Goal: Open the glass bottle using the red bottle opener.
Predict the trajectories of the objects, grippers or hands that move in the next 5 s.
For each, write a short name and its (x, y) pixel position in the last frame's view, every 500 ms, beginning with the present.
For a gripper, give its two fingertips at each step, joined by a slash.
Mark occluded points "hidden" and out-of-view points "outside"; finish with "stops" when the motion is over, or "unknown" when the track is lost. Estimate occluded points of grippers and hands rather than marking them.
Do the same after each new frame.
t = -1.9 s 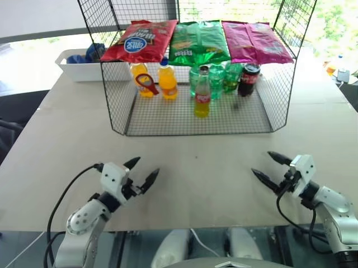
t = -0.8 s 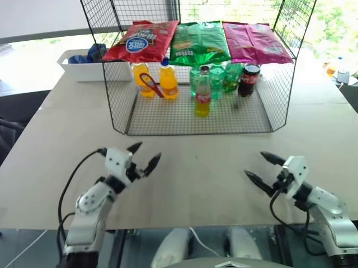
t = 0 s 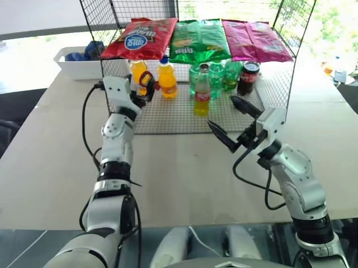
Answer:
red bottle opener: (149, 81) (144, 85) (142, 83) (140, 81) (140, 77) (139, 73) (156, 91) (184, 114) (211, 136) (212, 139) (212, 145)
left gripper: (133, 75)/(153, 77) (138, 76)/(150, 78) (139, 76)/(145, 77) (139, 76)/(142, 76) (140, 72)/(143, 73) (140, 69)/(144, 71) (157, 86)/(161, 88) (185, 106)/(187, 108) (212, 127)/(214, 128) (214, 130)/(216, 132) (215, 138)/(216, 141)
right gripper: (230, 96)/(206, 119) (230, 98)/(206, 121) (228, 99)/(204, 121) (228, 99)/(204, 122) (228, 99)/(205, 122) (229, 99)/(205, 122) (224, 108)/(203, 130) (212, 131)/(197, 152) (199, 155)/(191, 173) (196, 160)/(193, 166) (198, 167)/(196, 171)

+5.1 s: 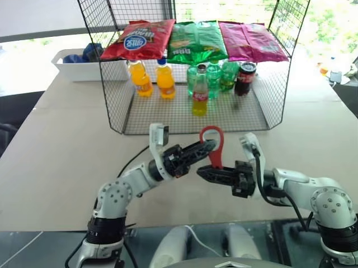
red bottle opener: (213, 147) (222, 144) (231, 140) (235, 140) (236, 140) (237, 136) (242, 133) (260, 119) (268, 110) (264, 109) (261, 110)
glass bottle of yellow soda: (200, 92) (200, 92) (204, 91) (204, 90) (205, 89) (204, 89) (208, 91) (198, 105) (193, 122) (195, 134) (194, 134)
red metal bottle cap: (201, 67) (201, 67) (206, 66) (205, 65) (205, 64) (205, 64) (208, 66) (196, 80) (190, 98) (193, 112) (193, 111)
left gripper: (215, 140)/(216, 143) (201, 135)/(205, 137) (188, 91)/(206, 100) (195, 89)/(213, 96) (198, 84)/(216, 89) (200, 84)/(218, 92) (203, 87)/(220, 94) (192, 103)/(211, 112) (187, 117)/(207, 131) (190, 116)/(210, 136) (192, 107)/(210, 128)
right gripper: (198, 169)/(196, 172) (209, 163)/(207, 166) (218, 156)/(216, 159) (221, 153)/(220, 155) (222, 152)/(220, 155) (222, 147)/(220, 150) (227, 145)/(225, 147) (244, 130)/(242, 132) (251, 120)/(249, 122) (248, 119)/(246, 122) (245, 120)/(243, 122)

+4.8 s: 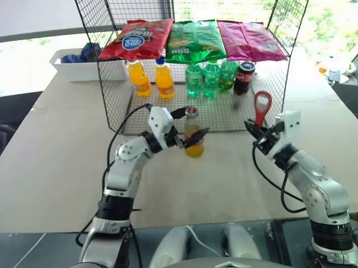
red bottle opener: (262, 109) (260, 110) (257, 109) (249, 108) (230, 114) (224, 113) (218, 113) (211, 114) (208, 114) (210, 106) (213, 85)
red metal bottle cap: (192, 111) (195, 113) (197, 115) (201, 115) (204, 114) (203, 113) (201, 111) (199, 110) (198, 110) (199, 111) (163, 160)
left gripper: (190, 107)/(209, 128) (194, 107)/(211, 128) (194, 114)/(210, 130) (197, 117)/(209, 129) (198, 116)/(208, 126) (197, 115)/(207, 124) (195, 114)/(205, 122) stops
right gripper: (246, 119)/(244, 122) (244, 120)/(242, 122) (242, 119)/(240, 121) (236, 118)/(233, 120) (224, 121)/(221, 124) (223, 115)/(220, 118) (222, 110)/(219, 114) (215, 109)/(213, 114) (211, 107)/(209, 113) (215, 94)/(213, 100) (218, 67)/(216, 73)

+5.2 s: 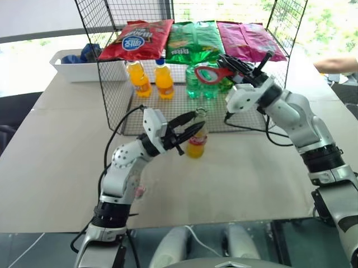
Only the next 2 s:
red bottle opener: (214, 74) (220, 90) (225, 101) (223, 129) (222, 150)
red metal bottle cap: (139, 192) hidden hidden hidden (121, 210)
left gripper: (196, 113)/(205, 121) (192, 114)/(205, 127) (189, 115)/(206, 134) (178, 122)/(193, 142) (165, 123)/(178, 143)
right gripper: (219, 55)/(216, 61) (225, 82)/(223, 87) (229, 96)/(226, 101) (240, 129)/(231, 139) (251, 146)/(234, 161)

